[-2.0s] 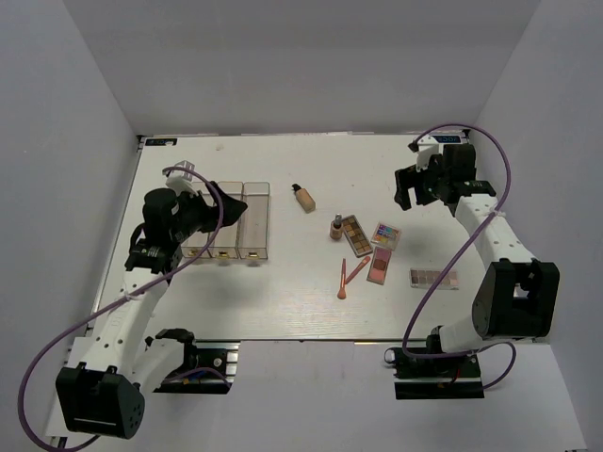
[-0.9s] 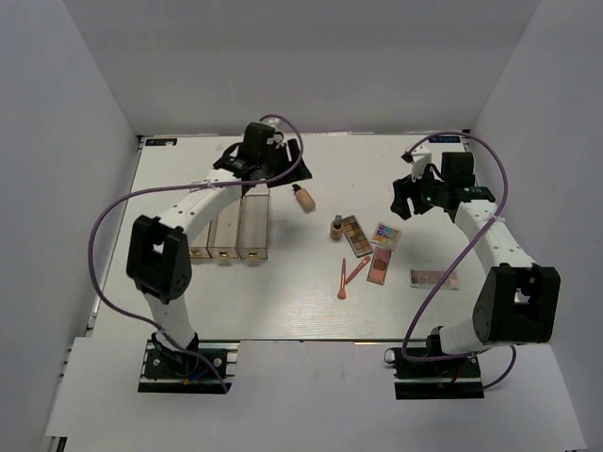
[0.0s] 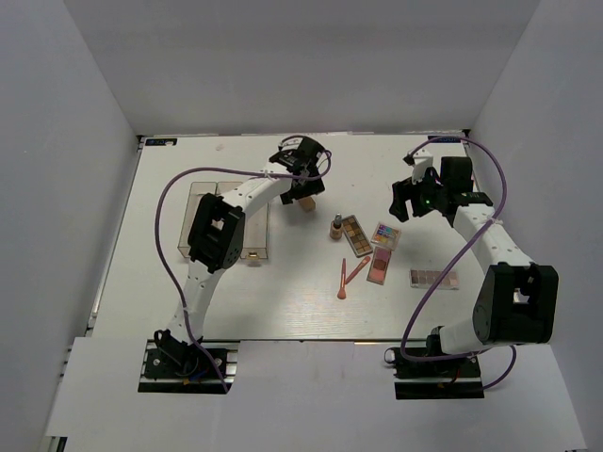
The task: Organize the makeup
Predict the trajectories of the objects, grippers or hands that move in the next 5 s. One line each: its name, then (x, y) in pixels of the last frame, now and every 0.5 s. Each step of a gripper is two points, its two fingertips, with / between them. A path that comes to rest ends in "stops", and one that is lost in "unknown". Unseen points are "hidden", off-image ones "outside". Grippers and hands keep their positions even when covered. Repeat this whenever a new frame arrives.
beige foundation tube with black cap: (303, 198) (303, 198) (302, 194) hidden (199, 201) (205, 209) (207, 210) hidden (207, 210) stops
robot's left gripper: (293, 201)/(314, 194) (296, 206)/(311, 200) (299, 199)/(309, 196) (227, 192)/(237, 187) (191, 200)/(202, 196) (194, 213)/(208, 209) (202, 191)/(212, 188) (295, 191)/(312, 193) (332, 206)/(352, 214) (329, 212)/(351, 222) (330, 218)/(352, 229)
robot's right gripper: (391, 210)/(412, 199) (391, 209)/(412, 199) (390, 210)/(409, 201) (388, 212)/(406, 202) (388, 213)/(405, 204) (387, 214)/(405, 204) (388, 214)/(401, 207) (377, 225)/(390, 211) stops

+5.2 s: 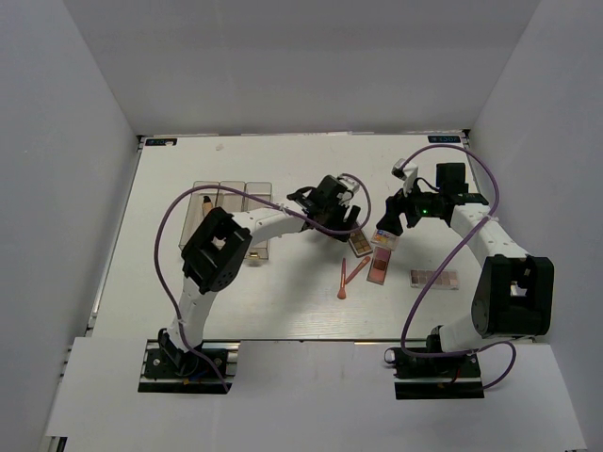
small foundation bottle with silver cap: hidden hidden (335, 227) (335, 227) (208, 214) (206, 219) (202, 230) (202, 234) (204, 235) (205, 234) hidden
robot's left gripper: (327, 226)/(348, 236) (323, 228)/(342, 236) (331, 222)/(345, 229) (330, 218)/(341, 223) (245, 170)/(259, 169) (195, 216)/(208, 211) (194, 228)/(206, 224) (191, 234)/(207, 228) (192, 217)/(212, 210) (280, 187)/(294, 185) (328, 227)/(349, 227)
robot's right gripper: (377, 225)/(391, 210) (377, 225)/(391, 210) (377, 225)/(391, 210) (377, 226)/(391, 211) (379, 224)/(388, 213) (378, 224)/(388, 214) (377, 226)/(389, 214) (377, 227)/(389, 214) (377, 227)/(389, 214) (377, 226)/(391, 214) (387, 223)/(405, 214)

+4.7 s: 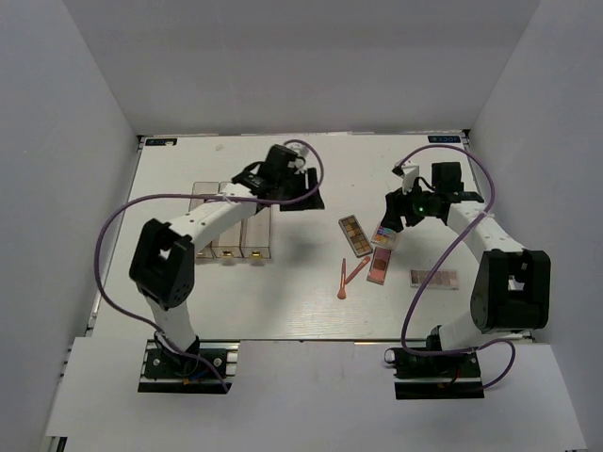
orange makeup brush with wide head: (342, 280) (342, 280) (342, 280) (342, 280) (342, 280) (342, 280) (342, 280) (344, 280) (329, 264) (267, 219) (233, 209)
robot's left gripper: (304, 207)/(322, 206) (336, 231)/(356, 230) (338, 231)/(364, 226) (340, 234)/(366, 228) (324, 234)/(341, 231) (334, 249)/(343, 248) (338, 263)/(352, 264) (341, 271)/(349, 272) (334, 265)/(335, 265) (264, 201)/(265, 201) (227, 199)/(228, 199)
robot's right gripper: (382, 223)/(397, 213) (387, 224)/(406, 215) (387, 222)/(406, 214) (386, 220)/(405, 213) (380, 224)/(397, 216) (379, 226)/(395, 217) (379, 226)/(395, 217) (379, 226)/(395, 217) (377, 229)/(393, 219) (372, 241)/(384, 228) (365, 252)/(375, 237)

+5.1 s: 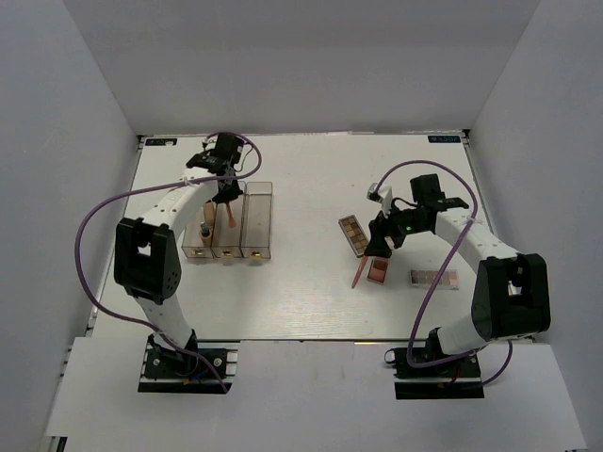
slim orange makeup brush: (359, 271) (359, 271) (359, 271) hidden (340, 254) (289, 213) (242, 198) (223, 205) (230, 210) (239, 210) (239, 210)
robot's left gripper: (226, 200)/(227, 200) (216, 206)/(235, 202) (231, 203)/(248, 198) (226, 221)/(243, 215) (221, 232)/(237, 225) (219, 240)/(234, 231) (213, 242)/(228, 233) (209, 246)/(223, 237) (212, 245)/(226, 236) (246, 227)/(246, 226) (307, 228)/(320, 224)
robot's right gripper: (364, 253)/(373, 237) (366, 268)/(362, 243) (372, 280)/(359, 261) (359, 281)/(349, 270) (348, 277)/(346, 276) (279, 209)/(279, 207) (232, 192)/(233, 191) (216, 195)/(217, 194) (222, 204)/(230, 201) (259, 158)/(259, 158) (360, 189)/(378, 185)

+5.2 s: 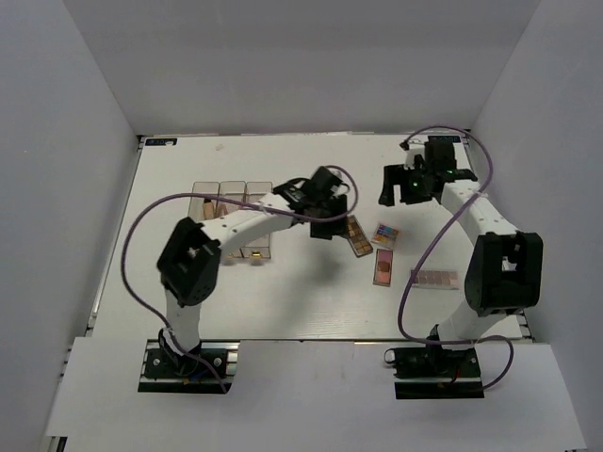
pink blush palette: (383, 267) (383, 267) (383, 267) (382, 267) (373, 269) (328, 248) (277, 207) (254, 213) (260, 224) stops
robot's left gripper: (332, 237)/(348, 236) (366, 258)/(390, 264) (372, 265)/(399, 276) (369, 263)/(392, 273) (367, 267)/(382, 274) (339, 247)/(355, 251) (261, 210)/(278, 208) (246, 218)/(261, 216) (246, 217)/(267, 216) (260, 196)/(279, 194) (281, 210)/(306, 207)
robot's right gripper: (380, 201)/(405, 198) (420, 212)/(446, 216) (420, 215)/(444, 221) (422, 214)/(445, 221) (423, 213)/(445, 220) (418, 219)/(435, 224) (414, 225)/(430, 228) (406, 232)/(423, 232) (399, 242)/(415, 237) (414, 257)/(427, 235) (429, 292)/(429, 264)

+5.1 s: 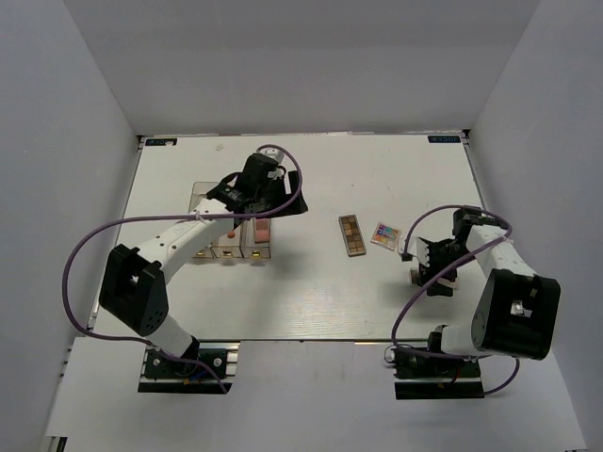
long clear nude eyeshadow palette: (434, 280) (434, 280) (427, 272) (375, 241) (286, 206) (251, 205) (255, 211) (259, 218) stops
robot's left gripper: (281, 211)/(306, 208) (279, 216)/(305, 213) (275, 214)/(301, 209) (261, 194)/(288, 188) (253, 174)/(282, 167) (246, 178)/(274, 169) (245, 181)/(274, 172) (247, 181)/(275, 172) (287, 193)/(315, 186) (335, 234)/(363, 233) (336, 242)/(364, 241)
robot's right gripper: (429, 294)/(427, 267) (430, 290)/(428, 264) (429, 287)/(428, 272) (373, 243)/(373, 226) (267, 200)/(274, 193) (239, 196)/(249, 196) (242, 199)/(255, 198) (244, 198)/(258, 196) (317, 154)/(335, 152) (382, 195)/(403, 195) (392, 202)/(412, 204)

